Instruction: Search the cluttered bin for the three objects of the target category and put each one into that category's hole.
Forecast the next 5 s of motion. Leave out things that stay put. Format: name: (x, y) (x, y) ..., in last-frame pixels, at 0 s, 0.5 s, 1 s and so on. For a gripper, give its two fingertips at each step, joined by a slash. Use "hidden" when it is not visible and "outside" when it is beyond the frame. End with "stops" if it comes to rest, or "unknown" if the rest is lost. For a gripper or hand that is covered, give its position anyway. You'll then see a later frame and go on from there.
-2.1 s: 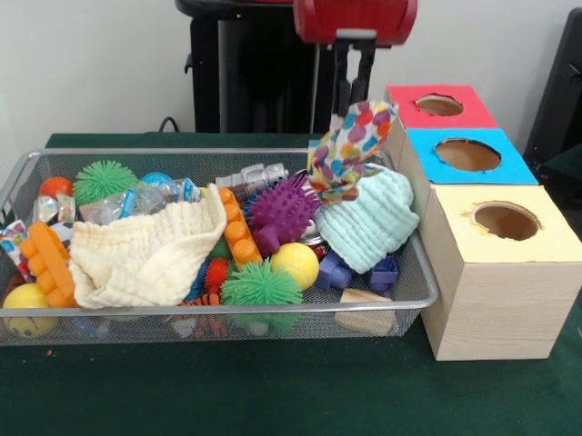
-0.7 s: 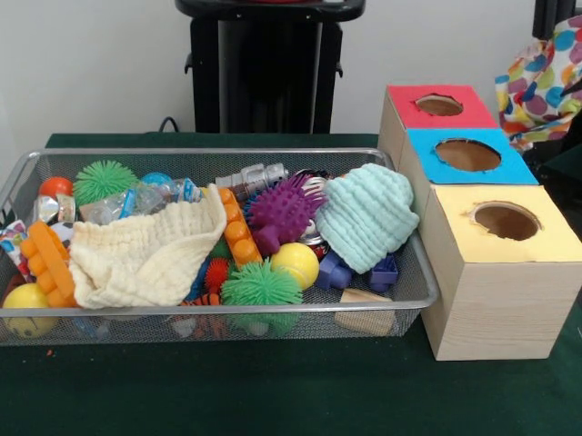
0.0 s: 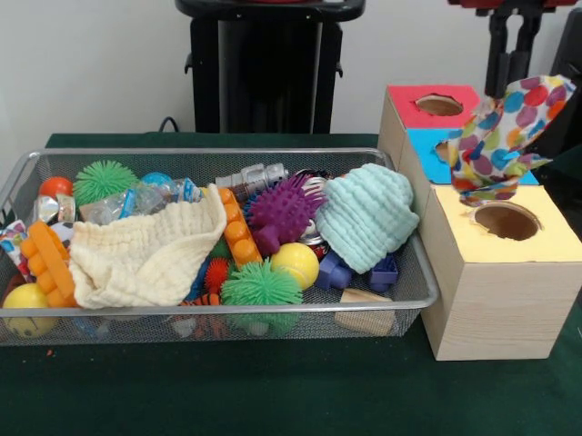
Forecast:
multicolored polka-dot cloth: (499, 138) (467, 166) (469, 165) (481, 158) (501, 155) (520, 151) (534, 138) (539, 134) (516, 148) (498, 171) (508, 173)
gripper: (511, 91)/(511, 91) (468, 123)/(468, 123) (463, 134)/(463, 134) (480, 126)/(480, 126) (508, 119)/(508, 119) (529, 115)/(529, 115) (543, 102)/(543, 102) (555, 88)/(555, 88) (525, 104)/(525, 104) (498, 133)/(498, 133) (501, 144)/(501, 144)

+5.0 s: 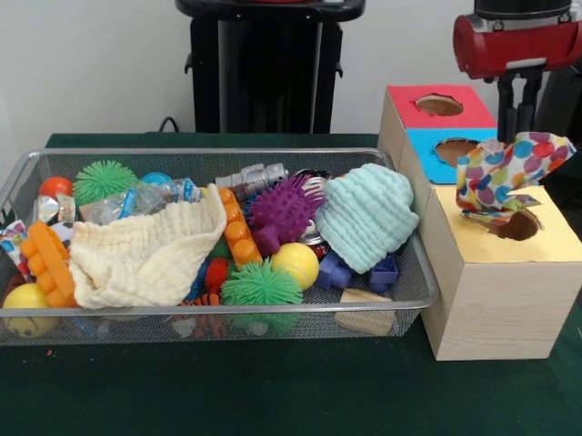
multicolored polka-dot cloth: (508, 173) (526, 172) (546, 169) (525, 174) (508, 187) (519, 192) (529, 195) (507, 203) (499, 199) (524, 208) (513, 223)
gripper: (505, 143)/(505, 143) (535, 138)/(535, 138) (554, 130)/(554, 130) (522, 134)/(522, 134) (469, 171)/(469, 171) (518, 171)/(518, 171) (553, 161)/(553, 161) (487, 176)/(487, 176) (452, 197)/(452, 197) (514, 205)/(514, 205) (518, 208)/(518, 208)

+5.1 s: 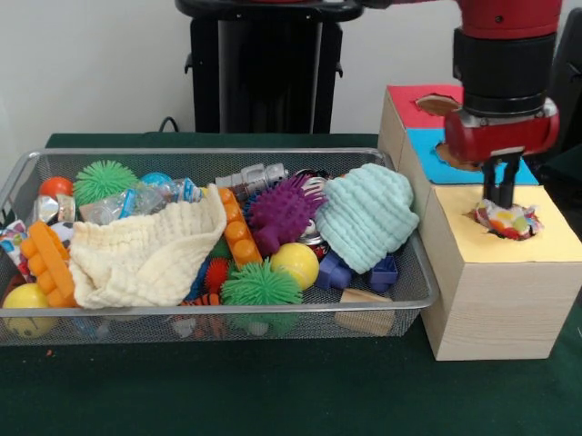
gripper: (492, 216)/(492, 216) (512, 225)/(482, 231) (511, 225)/(481, 231) (515, 197)/(484, 204) (529, 92)/(492, 98) (528, 57)/(488, 62) (513, 82)/(470, 87) (502, 107)/(497, 108) (525, 133)/(525, 133) (505, 181)/(505, 181) (486, 214)/(486, 214)

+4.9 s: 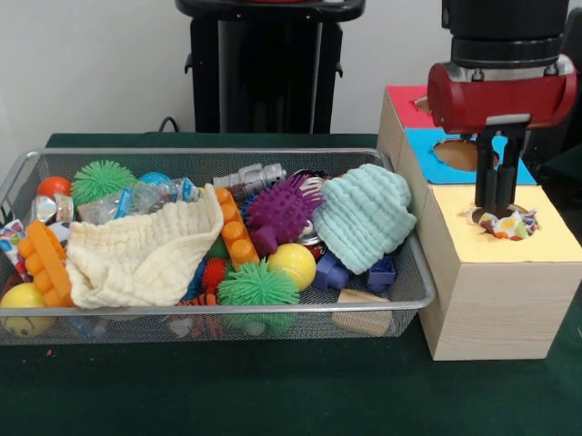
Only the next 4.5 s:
gripper: (489, 208)/(489, 208) (485, 235)/(485, 235) (485, 237)/(485, 237) (482, 231)/(482, 231) (498, 231)/(498, 231) (520, 240)/(520, 240) (517, 248)/(517, 248) stops

